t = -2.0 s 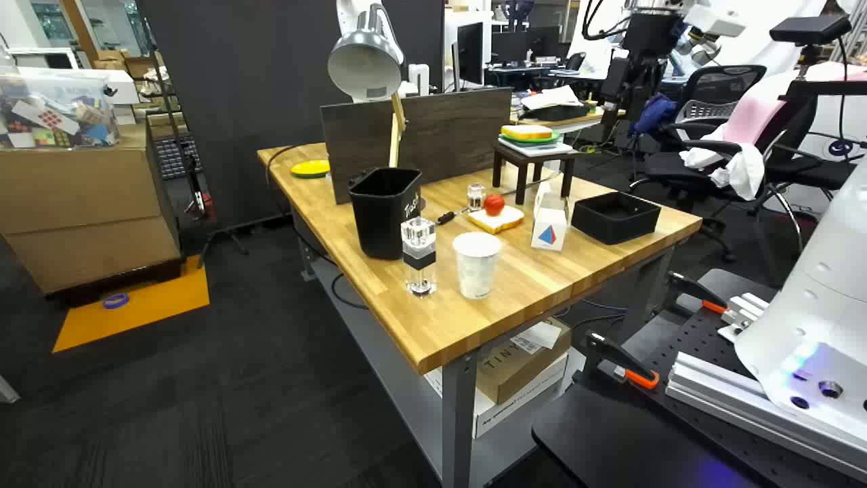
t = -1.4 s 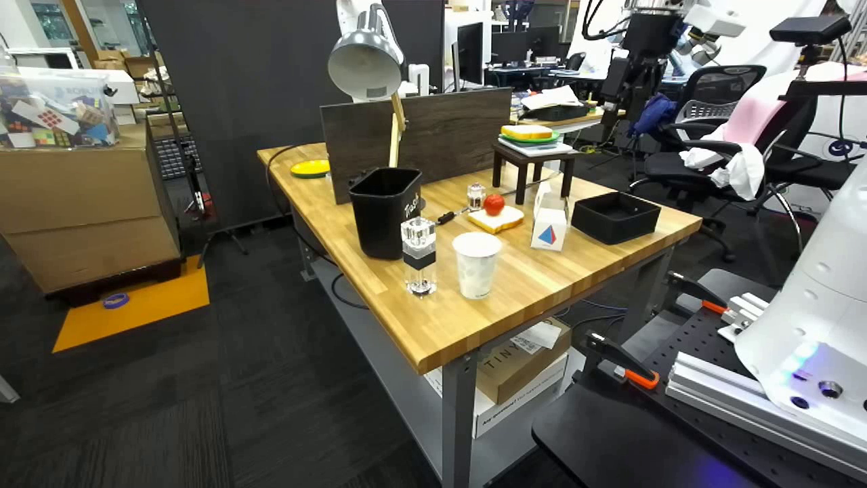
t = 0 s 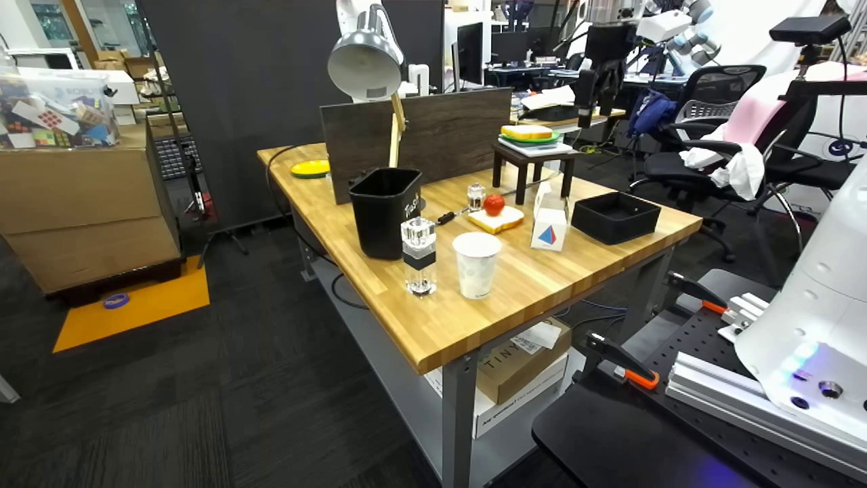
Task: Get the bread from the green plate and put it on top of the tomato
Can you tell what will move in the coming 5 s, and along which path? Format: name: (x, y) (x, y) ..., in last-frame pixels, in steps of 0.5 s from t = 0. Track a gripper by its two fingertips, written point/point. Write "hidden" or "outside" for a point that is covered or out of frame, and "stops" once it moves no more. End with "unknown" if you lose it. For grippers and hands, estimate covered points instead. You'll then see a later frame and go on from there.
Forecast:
gripper: (604, 114)/(585, 127) (602, 114)/(583, 127) (602, 114)/(583, 127) (595, 111)/(576, 124) (572, 104)/(558, 122) (560, 106)/(549, 128) (561, 106)/(550, 128) (551, 100)/(543, 122) (536, 87)/(537, 114) (529, 88)/(531, 115) (528, 89)/(531, 116)

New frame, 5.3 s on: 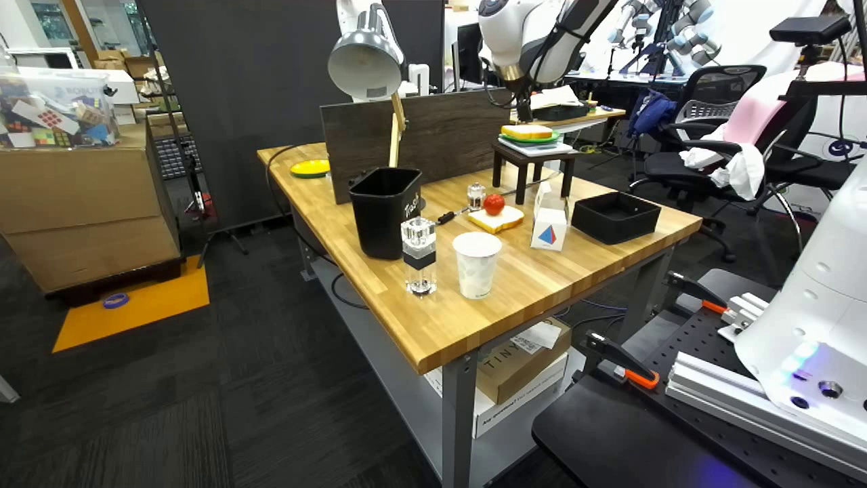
slice of toy bread: (527, 131) (527, 131) (527, 131) (527, 131) (527, 131) (527, 131) (527, 131) (527, 130) (528, 128) (528, 119) (525, 99)
gripper: (528, 92)/(530, 119) (522, 105)/(525, 132) (521, 108)/(524, 135) (518, 114)/(521, 141) (519, 116)/(521, 142) (519, 116)/(522, 142) (518, 113)/(521, 140) (519, 118)/(521, 138) (521, 126)/(522, 132) (523, 118)/(523, 121) (520, 91)/(520, 94)

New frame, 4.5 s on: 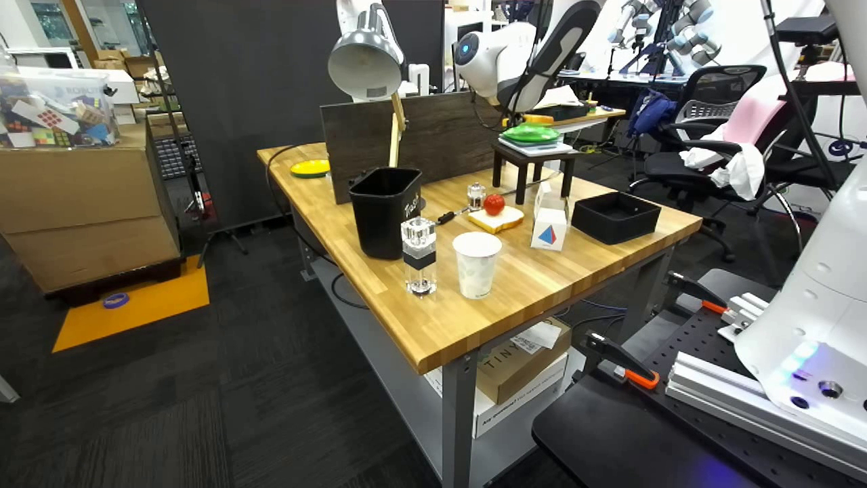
slice of toy bread: (528, 118) (525, 98) (534, 92) (527, 85) (520, 92) (512, 100) (504, 108) (504, 121) (503, 134) (502, 147) (499, 161)
gripper: (523, 116)/(523, 119) (519, 90)/(519, 93) (532, 78)/(531, 82) (527, 67)/(526, 70) (508, 80)/(507, 83) (504, 86)/(503, 89) (502, 91)/(501, 94) (493, 116)/(492, 119) (497, 129)/(496, 132) (499, 130)/(498, 133) (495, 138)/(495, 141)

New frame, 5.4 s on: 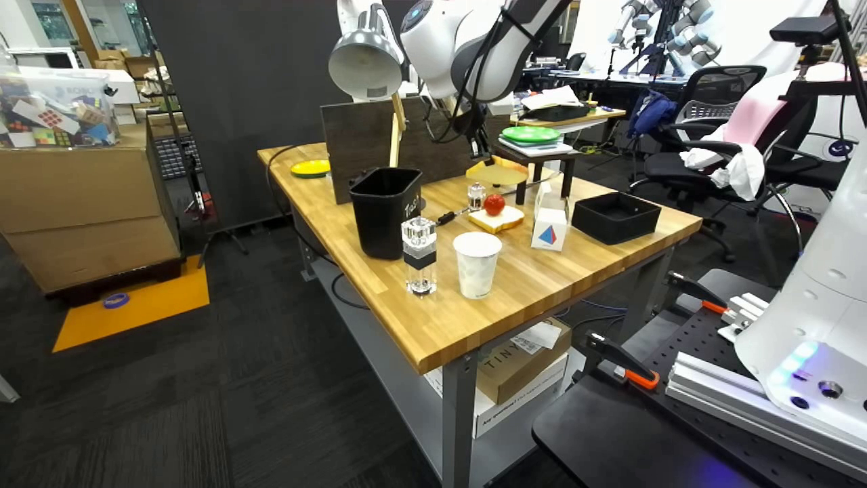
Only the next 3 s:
slice of toy bread: (497, 172) (501, 181) (497, 187) (497, 189) (503, 198) (506, 206) (509, 213)
gripper: (489, 160)/(489, 163) (494, 169)/(495, 172) (486, 183)/(486, 186) (487, 188)/(487, 191) (499, 200)/(500, 208) (504, 197)/(505, 217) (498, 162)/(495, 184)

